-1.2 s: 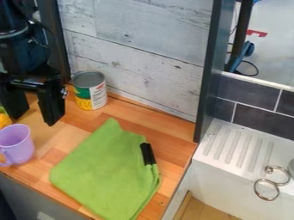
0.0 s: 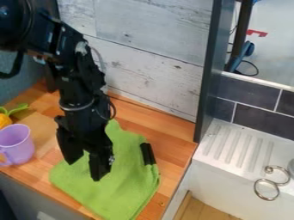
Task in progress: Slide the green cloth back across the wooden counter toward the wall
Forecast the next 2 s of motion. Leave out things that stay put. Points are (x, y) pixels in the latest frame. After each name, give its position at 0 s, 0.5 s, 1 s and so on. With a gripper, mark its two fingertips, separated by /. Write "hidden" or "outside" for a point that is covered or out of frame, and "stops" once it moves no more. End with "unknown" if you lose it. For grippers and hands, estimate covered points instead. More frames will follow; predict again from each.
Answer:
green cloth: (109, 171) (109, 171) (125, 156) (138, 144) (136, 140)
black robot gripper: (70, 164)/(96, 181) (73, 184)/(98, 201) (94, 170)/(119, 183) (109, 157)/(135, 167) (105, 150)/(132, 157)

